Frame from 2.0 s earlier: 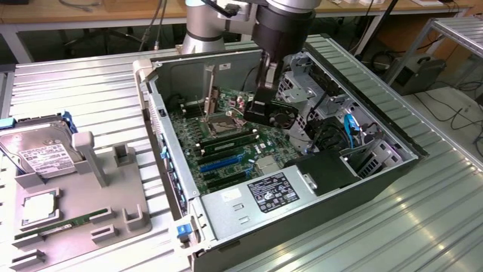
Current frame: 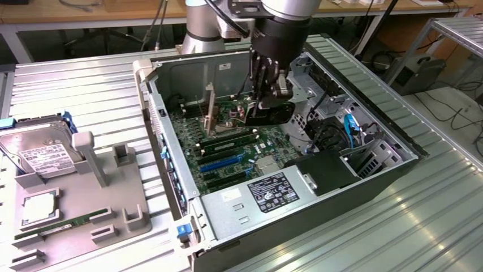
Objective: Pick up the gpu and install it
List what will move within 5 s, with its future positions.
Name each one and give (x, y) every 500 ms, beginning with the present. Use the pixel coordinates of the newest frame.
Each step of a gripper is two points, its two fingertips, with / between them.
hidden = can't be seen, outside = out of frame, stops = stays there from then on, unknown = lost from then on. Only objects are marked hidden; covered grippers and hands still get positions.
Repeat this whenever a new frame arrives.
graphics card with black cooler: (252, 113) (252, 115) (250, 117) (249, 120) (244, 125) (238, 130) (233, 134) (230, 137) (226, 141) stops
black two-finger gripper: (264, 108)/(260, 104) (264, 110)/(259, 105) (262, 111)/(257, 107) (260, 113)/(255, 109) (255, 119)/(250, 115) (249, 125)/(244, 120) (244, 130)/(239, 125) (240, 134)/(236, 129) (236, 138)/(232, 133) (235, 139)/(231, 135) (233, 141)/(230, 136)

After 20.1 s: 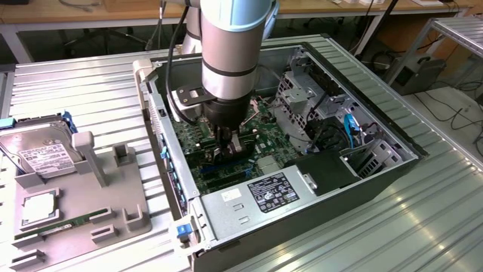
black two-finger gripper: (226, 157)/(223, 153) (227, 156)/(222, 148) (227, 154)/(222, 145) (226, 151)/(222, 142) (226, 147)/(222, 140) (225, 144)/(223, 141) (224, 144)/(223, 141) (222, 144)/(221, 142) stops

